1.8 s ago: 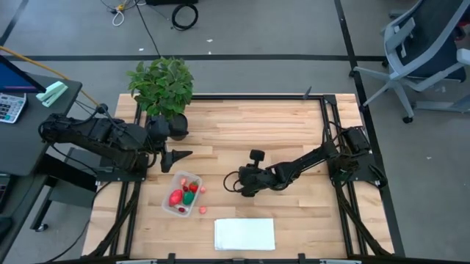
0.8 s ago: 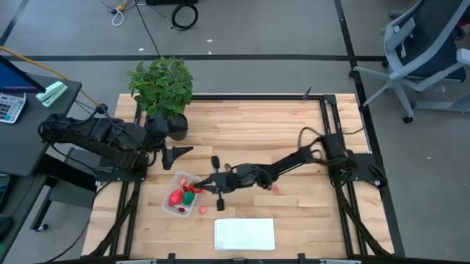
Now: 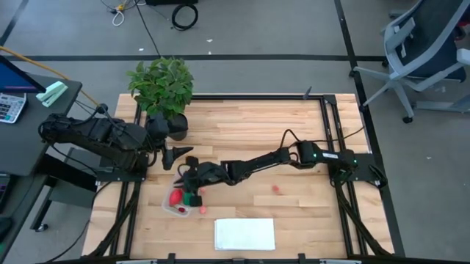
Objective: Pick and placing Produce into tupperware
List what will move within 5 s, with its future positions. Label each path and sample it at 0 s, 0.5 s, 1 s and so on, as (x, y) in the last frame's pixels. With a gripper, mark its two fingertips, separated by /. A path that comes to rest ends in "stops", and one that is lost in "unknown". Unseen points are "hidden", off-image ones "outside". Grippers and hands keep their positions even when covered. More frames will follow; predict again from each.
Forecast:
robot's right gripper: (174, 187)/(173, 183) (181, 186)/(181, 183) (183, 179)/(183, 178) (185, 194)/(185, 194) (192, 195)/(192, 195) (206, 198)/(206, 198) (207, 198)/(207, 197) (212, 202)/(211, 195) (211, 199)/(211, 188) (210, 197)/(210, 187) (214, 196)/(214, 186)

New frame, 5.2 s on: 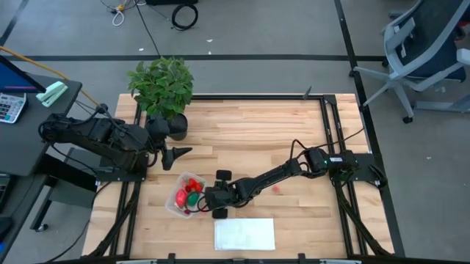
small pink toy fruit: (275, 188) (275, 188) (275, 188) (275, 188) (275, 188) hidden hidden (275, 188) (275, 188) (270, 185) (262, 179)
robot's right gripper: (214, 195)/(214, 188) (208, 192)/(208, 190) (181, 201)/(181, 200) (180, 195)/(179, 188) (220, 191)/(219, 180) (268, 190)/(272, 181) (273, 190)/(277, 181) (272, 191)/(276, 182) (273, 191)/(277, 183) (273, 190)/(277, 183) (265, 181)/(266, 179)

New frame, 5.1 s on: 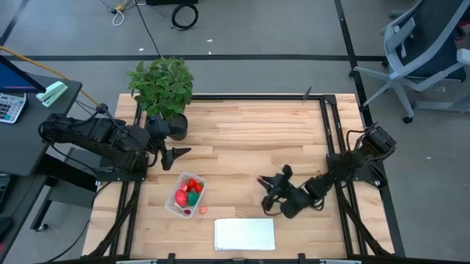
small pink toy fruit: (260, 178) (222, 171) (206, 179) (191, 186) hidden hidden hidden hidden (191, 189) (188, 188) (184, 186)
robot's left gripper: (186, 131)/(191, 149) (186, 131)/(192, 149) (186, 131)/(191, 149) (185, 131)/(191, 149) (191, 145)/(196, 163) (209, 194)/(210, 215) (212, 195)/(214, 215) (211, 198)/(211, 218) (207, 210)/(204, 225) (202, 205)/(200, 218) (203, 206)/(201, 218)
robot's right gripper: (258, 179)/(259, 177) (220, 173)/(221, 171) (183, 192)/(183, 188) (184, 194)/(184, 185) (222, 181)/(223, 171) (259, 167)/(263, 156) (265, 180)/(268, 168) stops

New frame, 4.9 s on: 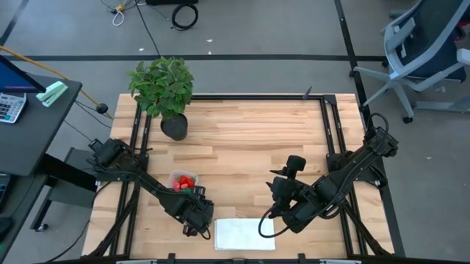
robot's left gripper: (203, 206)/(201, 218) (203, 208)/(202, 214) (201, 201)/(201, 204) (177, 201)/(178, 204) (165, 203)/(165, 207) (167, 199)/(167, 205) (160, 190)/(161, 200) (172, 158)/(176, 169) (158, 130)/(160, 139) (185, 154)/(184, 164) (180, 139)/(179, 150)
robot's right gripper: (267, 182)/(270, 170) (267, 182)/(270, 170) (267, 182)/(270, 171) (267, 182)/(270, 171) (267, 182)/(270, 171) (267, 182)/(270, 171) (267, 182)/(270, 171) (281, 164)/(285, 152) (298, 153)/(300, 143) (290, 162)/(288, 152) (292, 151)/(291, 142)

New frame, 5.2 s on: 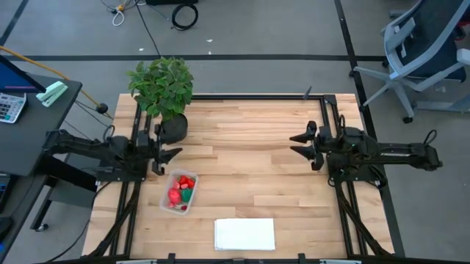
robot's left gripper: (182, 140)/(182, 149) (186, 142)/(187, 151) (188, 142)/(189, 151) (188, 143)/(189, 151) (188, 143)/(189, 151) (188, 143)/(189, 151) (182, 138)/(183, 146) (177, 135)/(177, 143) stops
robot's right gripper: (290, 147)/(289, 139) (287, 151)/(286, 143) (286, 153)/(286, 145) (286, 155)/(286, 148) (286, 155)/(286, 148) (286, 155)/(286, 148) (287, 153)/(287, 146) (294, 150)/(293, 142) stops

